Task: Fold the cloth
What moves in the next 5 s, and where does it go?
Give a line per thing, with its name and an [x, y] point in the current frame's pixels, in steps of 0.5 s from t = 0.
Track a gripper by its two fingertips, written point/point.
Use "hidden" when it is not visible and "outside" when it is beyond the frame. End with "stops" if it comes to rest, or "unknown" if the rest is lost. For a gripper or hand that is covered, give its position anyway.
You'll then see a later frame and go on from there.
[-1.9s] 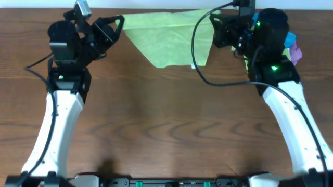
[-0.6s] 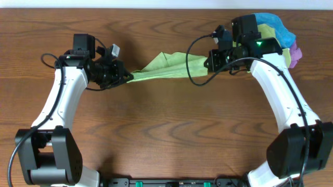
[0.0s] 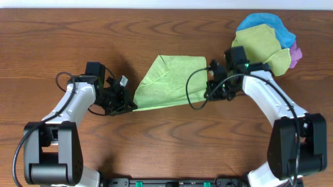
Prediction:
light green cloth: [173, 83] [174, 88] [174, 94] stops
robot's left gripper: [136, 108]/[137, 108] [136, 116]/[137, 116] [125, 116]/[143, 112] [144, 103]/[144, 103] [146, 106]/[147, 106] [145, 108]/[145, 108] stops
robot's right gripper: [205, 96]/[205, 96] [207, 104]/[208, 104] [203, 93]/[216, 91] [176, 71]/[186, 69] [165, 69]/[175, 69] [162, 69]/[171, 69] [162, 72]/[171, 73] [158, 72]/[166, 73] [159, 73]/[167, 74] [157, 76]/[163, 76] [155, 74]/[162, 75]

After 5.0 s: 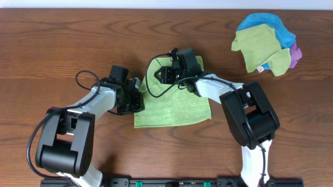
robot's left gripper: [144, 108]/[144, 108] [144, 108]/[144, 108] [144, 108]/[144, 108] [144, 108]/[144, 108] [144, 108]/[144, 108] [144, 108]/[144, 108] [142, 105]/[143, 105] [134, 101]/[134, 101] [128, 100]/[128, 100] [119, 104]/[132, 101] [121, 111]/[133, 107]
robot's right gripper: [155, 74]/[162, 75] [157, 73]/[165, 74] [160, 70]/[168, 71] [156, 73]/[164, 73] [157, 72]/[158, 72] [148, 60]/[148, 60] [140, 62]/[140, 62] [127, 57]/[136, 55] [137, 50]/[149, 49] [167, 52]/[186, 52] [206, 81]/[224, 82]

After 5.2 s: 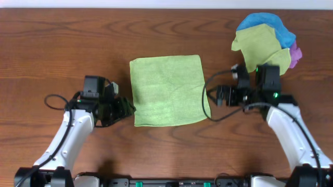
light green cloth: [169, 91] [169, 91] [169, 91] [169, 91] [169, 91] [169, 91] [170, 94] [173, 99] [174, 94] [173, 89] [172, 86]
robot's left gripper: [124, 114]/[135, 109] [129, 123]/[138, 115] [136, 121]/[143, 114] [142, 117]/[142, 117] [144, 115]/[144, 115] [144, 115]/[144, 115] [146, 117]/[146, 117] [146, 124]/[146, 124] [140, 107]/[140, 106] [140, 87]/[140, 87] [144, 69]/[144, 69]
robot's right gripper: [207, 94]/[225, 94] [204, 103]/[219, 108] [203, 102]/[218, 107] [203, 102]/[218, 108] [203, 107]/[217, 114] [194, 108]/[206, 113] [201, 116]/[201, 116] [207, 124]/[207, 124] [209, 103]/[209, 103] [204, 92]/[204, 92] [205, 86]/[205, 86]

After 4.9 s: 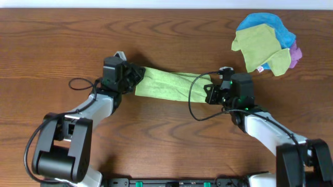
light green cloth: [172, 86] [173, 86] [173, 86] [173, 86] [173, 86] [173, 86] [173, 86] [173, 87] [172, 85] [168, 82] [159, 82]
robot's left gripper: [144, 69]/[144, 69] [143, 74]/[143, 74] [139, 75]/[145, 70] [130, 71]/[135, 66] [144, 75]/[144, 75] [148, 81]/[148, 81] stops
robot's right gripper: [205, 87]/[205, 87] [205, 84]/[205, 84] [200, 84]/[207, 85] [202, 85]/[213, 86] [203, 92]/[215, 98] [208, 88]/[219, 96] [206, 91]/[217, 100] [198, 87]/[207, 94] [199, 84]/[199, 84] [188, 75]/[188, 75] [167, 73]/[167, 73]

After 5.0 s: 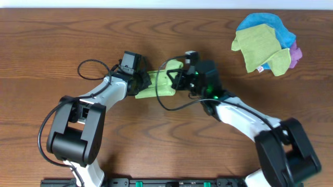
light green cloth: [159, 82] [155, 83] [153, 83] [152, 84] [150, 83] stops
robot's left gripper: [146, 82]/[146, 82] [143, 84]/[143, 84] [124, 75]/[125, 75] [119, 75]/[119, 75] [118, 75]/[118, 75] [102, 72]/[106, 70] [98, 80]/[116, 71] [113, 94]/[129, 82] [124, 103]/[136, 89] [131, 101]/[141, 87] [139, 91]/[140, 90]
robot's right gripper: [167, 73]/[167, 73] [153, 78]/[153, 78] [150, 81]/[150, 81] [145, 88]/[145, 88] [135, 81]/[142, 80] [131, 88]/[141, 86] [160, 83]/[180, 77] [218, 103]/[241, 99] [224, 122]/[246, 120] stops

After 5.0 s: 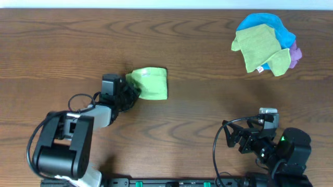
light green cloth: [148, 83] [136, 54] [128, 44] [121, 39] [114, 34] [114, 38] [112, 39] stops
robot's left gripper: [139, 91]/[140, 90] [134, 57]/[134, 57] [108, 6]/[108, 6] [106, 26]/[106, 26] [106, 40]/[106, 39] [102, 48]/[103, 46] [93, 55]/[101, 41] [80, 45]/[95, 31] [88, 46]/[110, 38] [77, 55]/[104, 48] [92, 70]/[119, 68]

